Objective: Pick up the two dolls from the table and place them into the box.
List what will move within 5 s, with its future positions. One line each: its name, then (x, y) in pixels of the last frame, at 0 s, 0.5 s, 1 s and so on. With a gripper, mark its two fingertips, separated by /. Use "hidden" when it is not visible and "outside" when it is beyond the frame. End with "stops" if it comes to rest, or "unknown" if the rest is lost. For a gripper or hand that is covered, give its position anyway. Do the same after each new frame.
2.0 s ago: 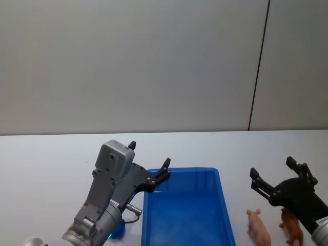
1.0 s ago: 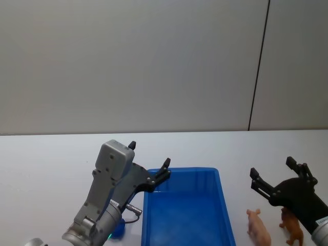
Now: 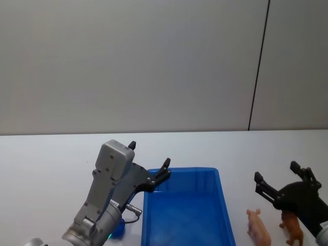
brown toy lion: (291, 225) (291, 225) (291, 224) (290, 223) (289, 222) (276, 202) (248, 196) (205, 212) (181, 214) (177, 214) (177, 214)
robot's right gripper: (256, 176)/(290, 165) (274, 189)/(308, 181) (283, 209)/(317, 202) (278, 226)/(308, 220) (281, 233)/(295, 230) (276, 216)/(286, 214) (247, 201)/(256, 197) (207, 203)/(218, 196) (190, 205)/(213, 191) (211, 198)/(241, 184) (238, 207)/(270, 196)

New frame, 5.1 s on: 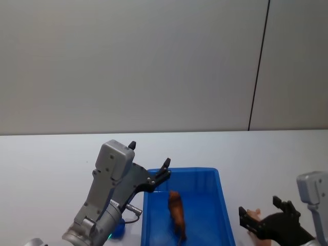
pink toy pig: (258, 229) (258, 229) (257, 228) (258, 217) (242, 202) (215, 189) (190, 213) stops
robot's left gripper: (133, 144)/(166, 161) (133, 144)/(166, 161) (133, 144)/(166, 161) (133, 144)/(166, 161) (133, 144)/(166, 161) (133, 144)/(166, 161) (133, 144)/(166, 161) (133, 144)/(166, 161) (133, 144)/(166, 161) (129, 147)/(162, 163) (108, 164)/(142, 178)
robot's right gripper: (240, 210)/(272, 199) (242, 233)/(274, 224) (244, 240)/(263, 234) (251, 229)/(263, 225) (242, 205)/(254, 200) (208, 196)/(219, 191) (188, 199)/(209, 187) (202, 193)/(232, 180) (236, 190)/(269, 179) (250, 190)/(283, 180) (254, 190)/(288, 181)

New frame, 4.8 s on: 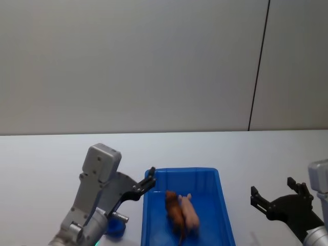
small round blue toy: (115, 226) (115, 226) (115, 226) (114, 224) (113, 223) (114, 218) (121, 197) (143, 178) (161, 172) (166, 171) (165, 181)
robot's left gripper: (118, 155)/(151, 169) (98, 176)/(131, 189) (94, 192)/(125, 206) (98, 201)/(124, 214) (105, 208)/(119, 215) (108, 207)/(116, 210) (116, 185)/(122, 188) (139, 167)/(142, 169) (158, 161)/(161, 164) (164, 159)/(167, 162) (155, 154)/(169, 166)

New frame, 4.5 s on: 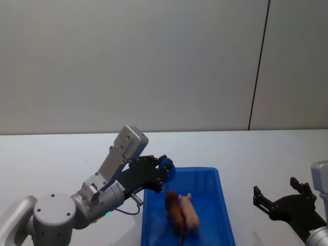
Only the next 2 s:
small round blue toy: (166, 171) (165, 181) (164, 192) (163, 199) (163, 199)
robot's left gripper: (164, 159)/(167, 162) (155, 154)/(169, 166) (148, 150)/(171, 171) stops

